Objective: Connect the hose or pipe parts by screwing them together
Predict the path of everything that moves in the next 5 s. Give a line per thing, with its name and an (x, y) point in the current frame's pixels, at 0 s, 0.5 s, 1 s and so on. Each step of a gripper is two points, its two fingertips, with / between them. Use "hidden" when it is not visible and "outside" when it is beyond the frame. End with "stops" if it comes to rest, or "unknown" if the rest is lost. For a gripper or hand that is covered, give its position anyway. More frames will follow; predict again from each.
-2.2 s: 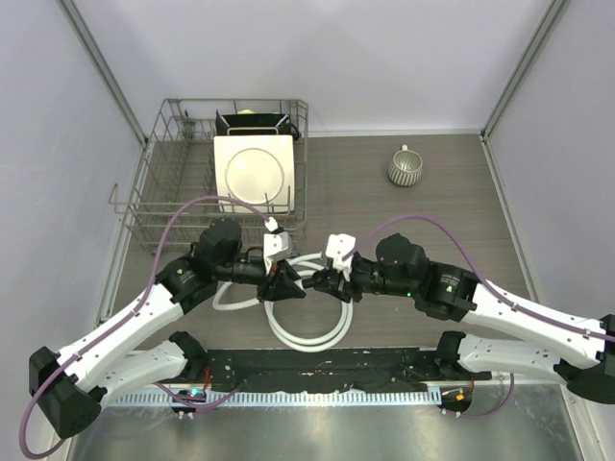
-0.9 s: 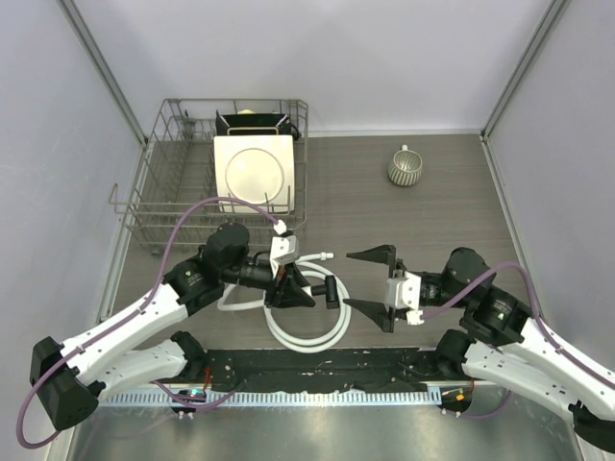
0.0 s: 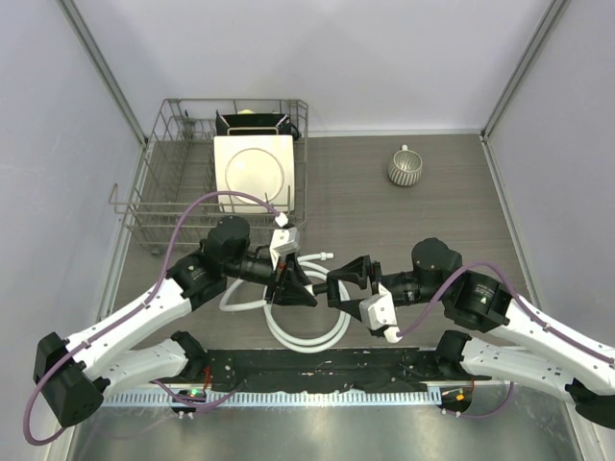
black T-shaped sprayer head: (331, 291) (323, 282) (317, 273) (321, 275) (327, 271) (332, 268) (328, 266) (329, 271) (324, 269) stops
robot's right gripper: (334, 303)/(327, 276) (322, 287)/(322, 279) (313, 268)/(319, 262) (318, 271)/(334, 261) (335, 296)/(341, 252) (340, 296)/(338, 256) (335, 294)/(332, 258) (331, 286)/(330, 252) (324, 272)/(324, 270) (338, 291)/(335, 268) (331, 277)/(326, 252)

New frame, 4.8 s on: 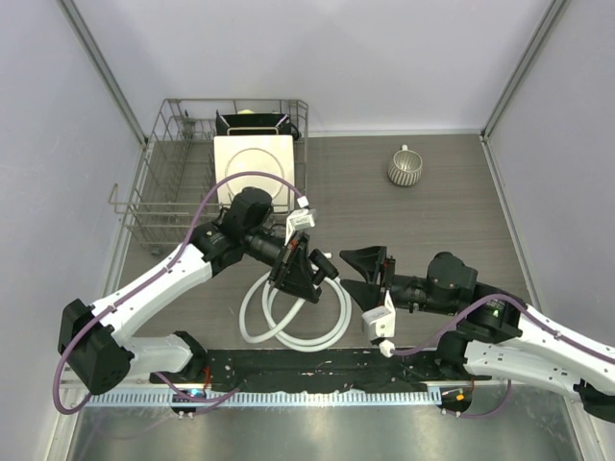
white coiled hose: (298, 305) (298, 305) (298, 305) (297, 305) (295, 304) (295, 303) (297, 303) (296, 303) (298, 304) (312, 302) (313, 304)
black T-shaped sprayer head: (323, 265) (323, 266) (323, 267) (324, 270) (324, 276) (328, 283) (329, 283) (322, 286) (336, 280) (379, 278) (385, 291)
robot's left gripper: (320, 295)/(319, 299) (320, 296)/(319, 300) (320, 297)/(318, 301) (319, 301)/(317, 304) (317, 293)/(317, 297) (310, 283)/(311, 289) (313, 280)/(314, 287) (309, 264)/(313, 291) (292, 250)/(304, 292) (280, 257)/(296, 295) (276, 254)/(296, 288)
robot's right gripper: (340, 281)/(337, 255) (327, 273)/(322, 248) (324, 271)/(318, 252) (322, 272)/(320, 267) (332, 283)/(329, 272) (326, 293)/(329, 283) (325, 289)/(331, 283) (315, 288)/(319, 283) (338, 277)/(344, 274) (391, 238)/(394, 238) (401, 208)/(422, 214)

